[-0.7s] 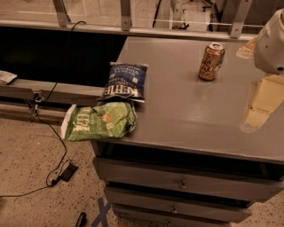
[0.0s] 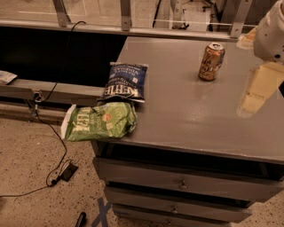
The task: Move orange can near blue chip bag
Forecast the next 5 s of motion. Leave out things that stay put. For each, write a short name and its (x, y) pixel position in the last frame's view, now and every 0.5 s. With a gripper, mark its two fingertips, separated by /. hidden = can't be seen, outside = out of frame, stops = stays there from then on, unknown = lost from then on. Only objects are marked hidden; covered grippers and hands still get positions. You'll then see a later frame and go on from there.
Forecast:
orange soda can: (212, 62) (212, 62) (212, 62) (212, 62) (212, 62) (212, 62) (212, 62) (211, 62) (208, 63) (203, 57) (190, 43)
robot gripper: (243, 113)/(240, 44) (237, 84)/(243, 23) (232, 55)/(247, 2) (220, 51)/(238, 25) (207, 60)/(221, 39) (206, 61)/(217, 43) (203, 59)/(214, 45) (201, 58)/(210, 46) (201, 56)/(206, 47) (197, 50)/(202, 42) (185, 34)/(189, 27)

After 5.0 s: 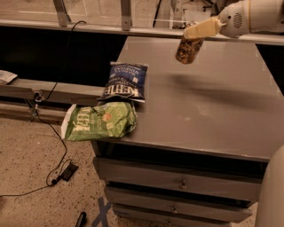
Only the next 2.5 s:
orange soda can: (190, 43) (172, 50) (159, 61) (152, 72) (155, 78) (155, 78)
robot gripper: (185, 34)/(189, 27) (165, 41)/(169, 33) (152, 54)/(155, 45) (145, 67)/(148, 56) (149, 75)/(151, 59) (156, 79)/(159, 54)

